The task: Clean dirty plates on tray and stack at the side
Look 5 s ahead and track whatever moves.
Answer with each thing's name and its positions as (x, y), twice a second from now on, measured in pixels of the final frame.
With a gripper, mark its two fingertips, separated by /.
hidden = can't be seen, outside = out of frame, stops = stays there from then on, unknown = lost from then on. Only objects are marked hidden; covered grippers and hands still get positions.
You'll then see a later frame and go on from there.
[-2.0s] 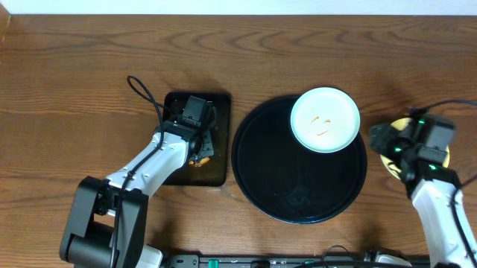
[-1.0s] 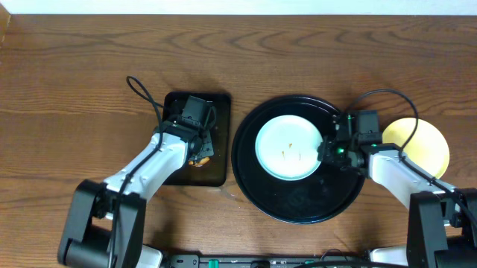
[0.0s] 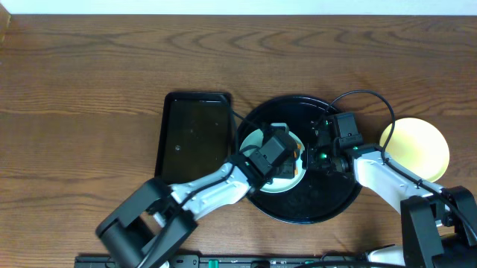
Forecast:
pale blue plate: (273, 159) (272, 159) (272, 159) (284, 141) (316, 138) (333, 140) (322, 128) (351, 126) (381, 136) (409, 148) (415, 150)
green and orange sponge: (288, 159) (265, 155) (243, 142) (201, 139) (198, 147) (198, 149) (198, 150) (198, 150) (197, 147) stops
robot's left gripper: (290, 158)/(291, 158) (260, 154)/(261, 154) (237, 140)/(238, 141) (199, 134)/(200, 134) (194, 143)/(195, 142) (194, 146)/(195, 146) (194, 146)/(195, 146) (194, 146)/(195, 146) (194, 142)/(196, 142) (195, 139)/(197, 140) (183, 139)/(207, 143)
robot's right gripper: (303, 157)/(303, 157) (302, 158)/(302, 158) (302, 157)/(302, 157) (320, 135)/(320, 135) (348, 134)/(348, 134) (360, 140)/(360, 140) (349, 121)/(349, 121) (385, 127)/(385, 127) (425, 147)/(425, 147) (449, 165)/(454, 172) (399, 133)/(419, 153)

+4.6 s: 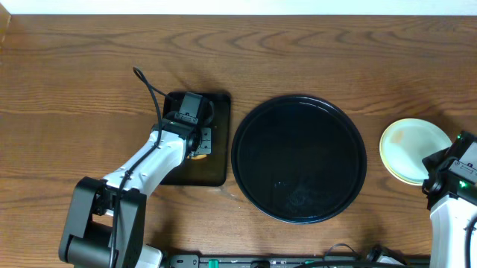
robot's left gripper: (193, 139)/(198, 140) (182, 138)/(207, 142) (164, 152)/(193, 153) (158, 172)/(188, 174) stops
robot's right gripper: (448, 161)/(456, 175) (380, 130)/(408, 150) (326, 156)/(361, 157) (339, 157)/(378, 157) (345, 176)/(385, 176) (344, 189)/(385, 189) (349, 178)/(391, 177) (349, 148)/(391, 145) (336, 156)/(377, 150) (342, 155)/(383, 150) (342, 155)/(383, 150)

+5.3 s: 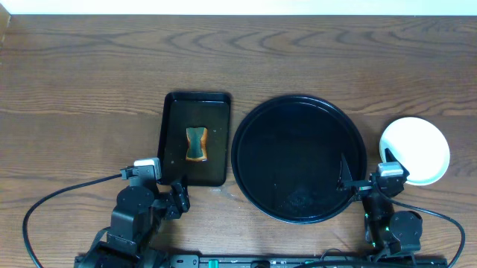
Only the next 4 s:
robot's left gripper: (155, 175)/(186, 177) (155, 175)/(186, 177) (155, 175)/(186, 177) (140, 171)/(170, 170) (136, 145)/(168, 147) (137, 150)/(169, 152) (131, 150)/(163, 151) stops

